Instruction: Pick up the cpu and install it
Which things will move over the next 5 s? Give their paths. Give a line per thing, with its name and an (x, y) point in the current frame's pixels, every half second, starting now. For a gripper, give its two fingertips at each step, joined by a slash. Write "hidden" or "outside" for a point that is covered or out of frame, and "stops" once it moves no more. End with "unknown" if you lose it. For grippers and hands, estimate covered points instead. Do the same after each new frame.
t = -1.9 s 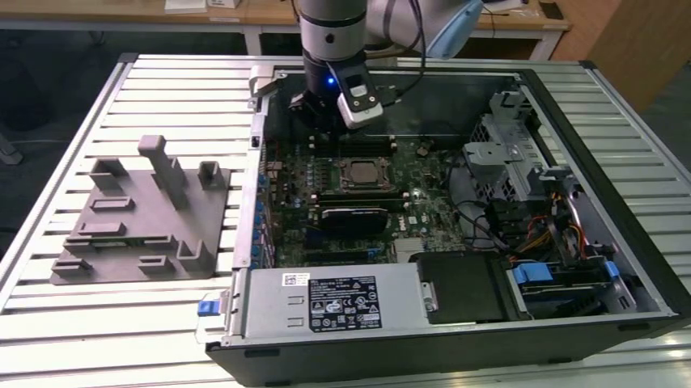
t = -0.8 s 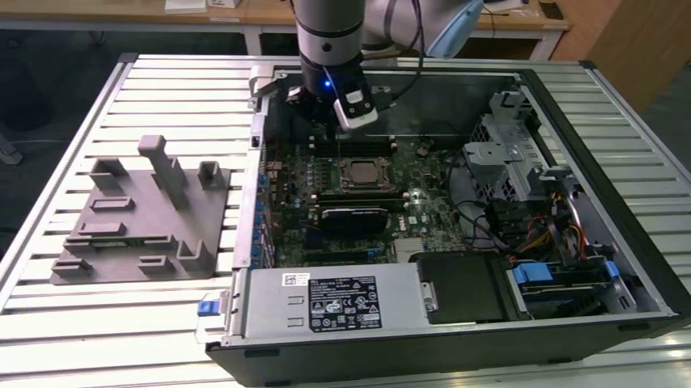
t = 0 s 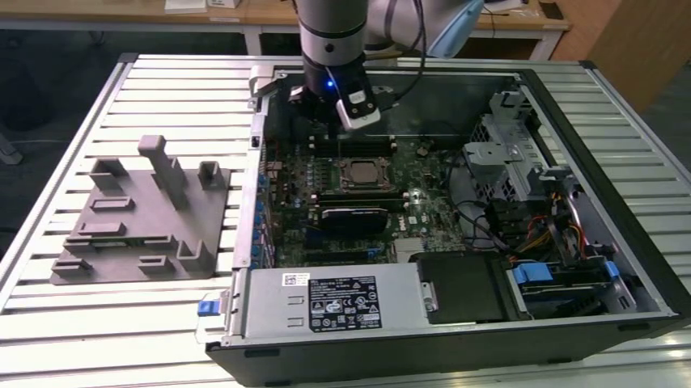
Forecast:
metal CPU socket lever: (340, 148) (349, 152) (354, 152) stops
gripper: (335, 144)/(335, 144) (345, 144)/(345, 144) (357, 143)/(357, 143) (364, 143)/(364, 143) (364, 144)/(364, 143) (367, 145)/(366, 145) (370, 147)/(370, 147) (371, 150)/(370, 150) stops

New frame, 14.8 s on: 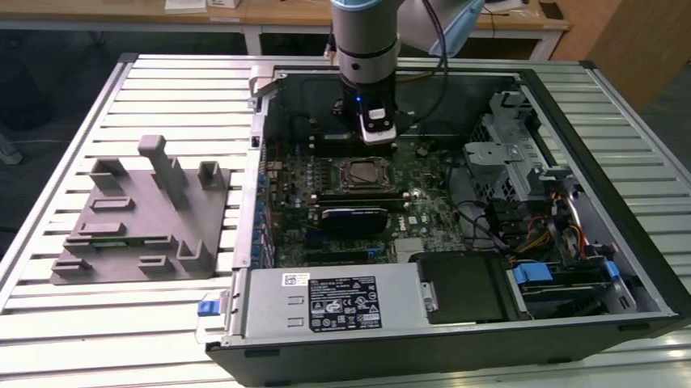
gripper: (372, 156)/(372, 156) (372, 152)/(372, 152) (373, 150)/(372, 150) (373, 150)/(372, 150) (372, 155)/(371, 155) (370, 160)/(369, 160) (369, 166)/(368, 166) (368, 173)/(367, 173) stops

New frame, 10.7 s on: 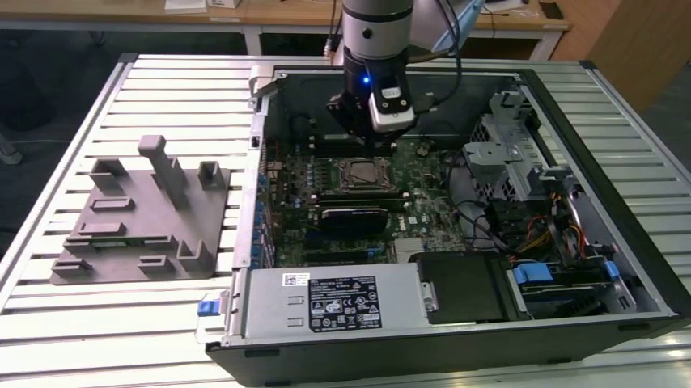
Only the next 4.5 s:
gripper: (370, 165)/(370, 165) (370, 166)/(370, 166) (371, 169)/(370, 169) (371, 172)/(371, 172) (371, 175)/(371, 175) (371, 177)/(371, 177) (371, 177)/(371, 177) (372, 178)/(371, 178) stops

